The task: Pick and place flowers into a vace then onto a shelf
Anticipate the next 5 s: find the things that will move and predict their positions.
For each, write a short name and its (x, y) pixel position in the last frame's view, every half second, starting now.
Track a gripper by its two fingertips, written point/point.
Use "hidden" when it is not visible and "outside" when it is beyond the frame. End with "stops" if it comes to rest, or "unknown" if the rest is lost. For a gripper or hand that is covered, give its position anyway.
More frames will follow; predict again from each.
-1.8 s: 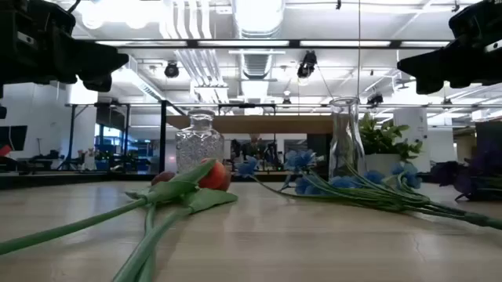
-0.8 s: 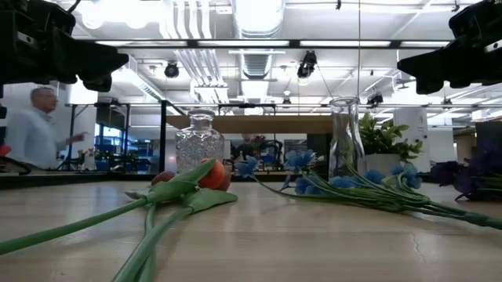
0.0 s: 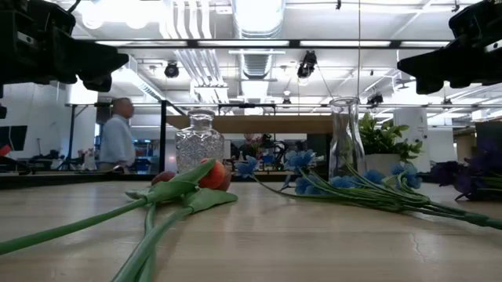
robot's left gripper: (127, 70)/(118, 64) (127, 70)/(118, 64) (127, 70)/(118, 64) (124, 22)/(115, 12) outside outside outside outside outside (169, 52)/(170, 24) (164, 124)/(172, 107)
robot's right gripper: (398, 67)/(397, 68) (397, 53)/(397, 54) (405, 6)/(404, 8) outside outside outside outside outside outside outside outside

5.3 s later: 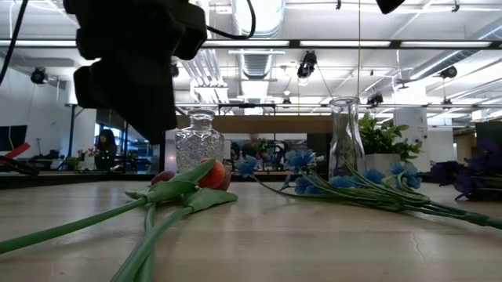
orange tulip: (147, 199) (147, 199) (147, 199) (147, 199) (147, 199) (145, 200) (133, 203) (128, 182) (161, 83) (227, 30) (264, 20)
bunch of blue flowers: (365, 190) (365, 190) (365, 190) (365, 190) (365, 190) (365, 190) (365, 190) (366, 189) (370, 176) (367, 189) (367, 189)
robot's left gripper: (160, 134)/(171, 122) (165, 136)/(177, 123) (163, 156)/(183, 143) (162, 174)/(186, 161) (151, 180)/(175, 168) (150, 199)/(175, 191) (153, 195)/(160, 193) (160, 169)/(161, 168) (219, 64)/(220, 63) outside outside
robot's right gripper: outside outside outside outside outside outside outside outside outside outside (380, 29)/(380, 30)

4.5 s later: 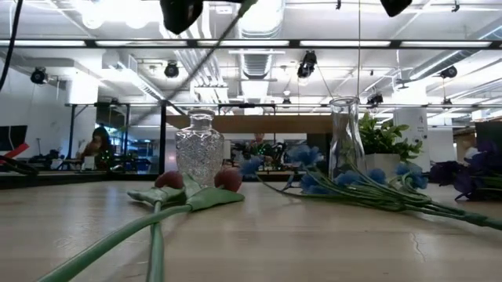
orange tulip: (227, 30) (264, 20) (301, 10) (329, 17) (330, 39) (336, 55) (333, 73) (330, 80) (328, 87) (334, 99) (339, 101)
robot's left gripper: outside outside outside outside outside (323, 10)/(327, 5) (324, 29)/(330, 21) (314, 25)/(320, 17) (305, 39)/(312, 29) (273, 55)/(285, 42) (190, 52)/(199, 26)
robot's right gripper: outside (380, 29)/(380, 30) (402, 53)/(402, 54) (409, 72)/(409, 73) (411, 74)/(411, 75) (411, 74)/(411, 75) (410, 73)/(410, 74) (410, 73)/(410, 74) (407, 71)/(407, 72) (406, 70)/(406, 71) (404, 69)/(403, 69)

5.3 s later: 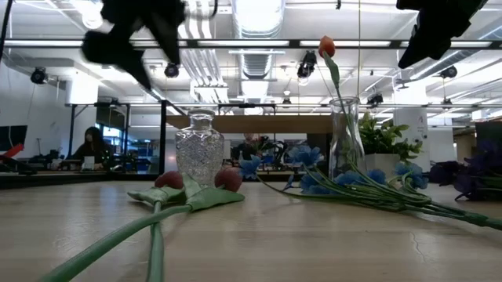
dark pink tulip: (158, 208) (158, 208) (158, 208) (158, 208) (158, 208) (155, 209) (141, 210) (122, 211) (124, 210) (126, 210) (118, 206)
robot's left gripper: (147, 90)/(172, 69) (126, 145)/(163, 134) (133, 160)/(172, 152) (132, 175)/(174, 168) (137, 192)/(182, 185) (131, 194)/(175, 189) (93, 195)/(138, 196) (86, 195)/(135, 195) (101, 194)/(147, 192) (115, 194)/(142, 193) (131, 192)/(141, 192)

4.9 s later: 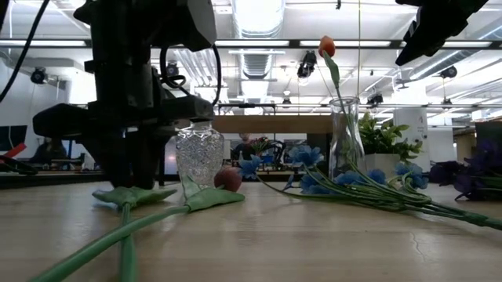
dark pink tulip: (127, 210) (82, 193) (92, 156) (102, 120) (129, 67) hidden (299, 2) (315, 8) (319, 24) (322, 43) (325, 50)
robot's left gripper: (128, 193)/(140, 192) (138, 190)/(139, 190) (165, 166)/(165, 166) (175, 125)/(175, 125) (217, 36)/(217, 36) outside outside outside outside outside outside
robot's right gripper: (398, 64)/(398, 65) (398, 64)/(398, 65) (398, 64)/(398, 65) (395, 61)/(395, 62) (389, 59)/(389, 59) (386, 59)/(385, 60) stops

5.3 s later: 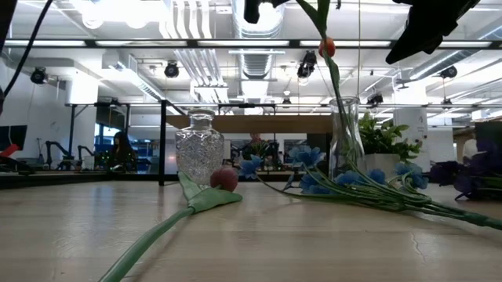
dark pink tulip: (327, 55) (334, 69) (335, 78) (333, 80) (331, 79) (327, 81) stops
robot's left gripper: outside (323, 9)/(331, 1) (328, 31)/(336, 23) (327, 38)/(335, 31) (311, 35)/(318, 29) (289, 24)/(295, 19) (242, 11)/(245, 2) (201, 36)/(209, 24) (224, 51)/(235, 34) (244, 69)/(258, 57) (211, 107)/(227, 101)
robot's right gripper: (388, 62)/(387, 63) (388, 63)/(388, 63) (388, 64)/(388, 64) (388, 64)/(388, 65) (388, 65)/(388, 65) (389, 68)/(389, 68) (389, 69)/(389, 70) (392, 70)/(392, 71) (424, 71)/(423, 72) (447, 70)/(445, 71) (451, 50)/(449, 51)

